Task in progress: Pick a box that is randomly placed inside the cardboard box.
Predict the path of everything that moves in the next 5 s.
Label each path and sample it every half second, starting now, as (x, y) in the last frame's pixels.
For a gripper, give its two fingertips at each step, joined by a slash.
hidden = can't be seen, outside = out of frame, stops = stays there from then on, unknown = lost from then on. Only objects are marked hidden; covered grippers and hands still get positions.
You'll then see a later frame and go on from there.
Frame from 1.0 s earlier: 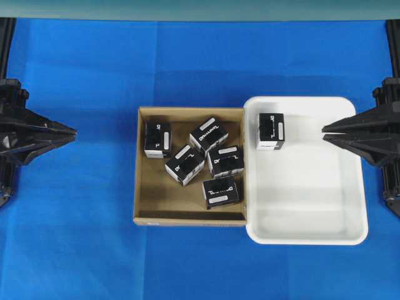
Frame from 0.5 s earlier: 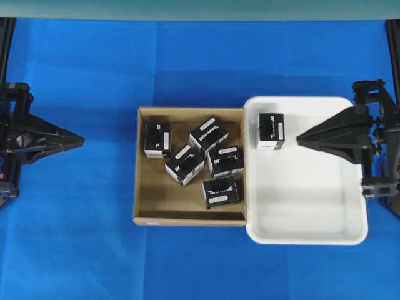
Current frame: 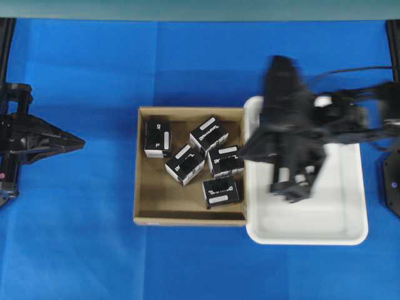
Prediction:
small black Dynamixel box: (226, 161) (226, 161) (226, 161) (226, 161) (226, 161) (224, 161) (220, 160) (244, 132) (302, 112) (321, 122) (311, 131)
robot's right gripper: (241, 159)/(241, 158) (219, 168)/(219, 167) (224, 171)/(223, 150) (232, 174)/(226, 134) (235, 177)/(229, 138) (230, 179)/(224, 142) (223, 175)/(218, 150) (241, 145)/(241, 116) (304, 123)/(308, 96) (323, 138)/(326, 112) (311, 148)/(313, 124)

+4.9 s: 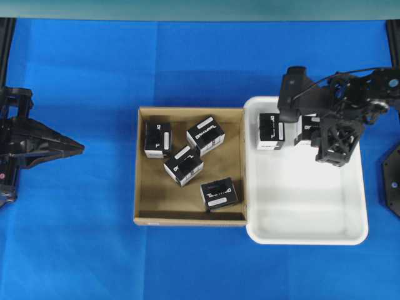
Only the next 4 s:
robot's left gripper: (71, 142)/(71, 142) (71, 142)/(71, 142) (70, 141)/(70, 141) (70, 144)/(70, 144) (59, 142)/(59, 142) (57, 143)/(57, 143) (52, 141)/(52, 141) (38, 139)/(38, 139) (33, 142)/(33, 142)
robot's right gripper: (313, 146)/(316, 122) (306, 146)/(310, 123) (302, 153)/(307, 115) (288, 132)/(295, 90) (273, 154)/(276, 104) (263, 179)/(259, 124) (259, 174)/(255, 116) (247, 176)/(244, 120) (247, 176)/(244, 119)

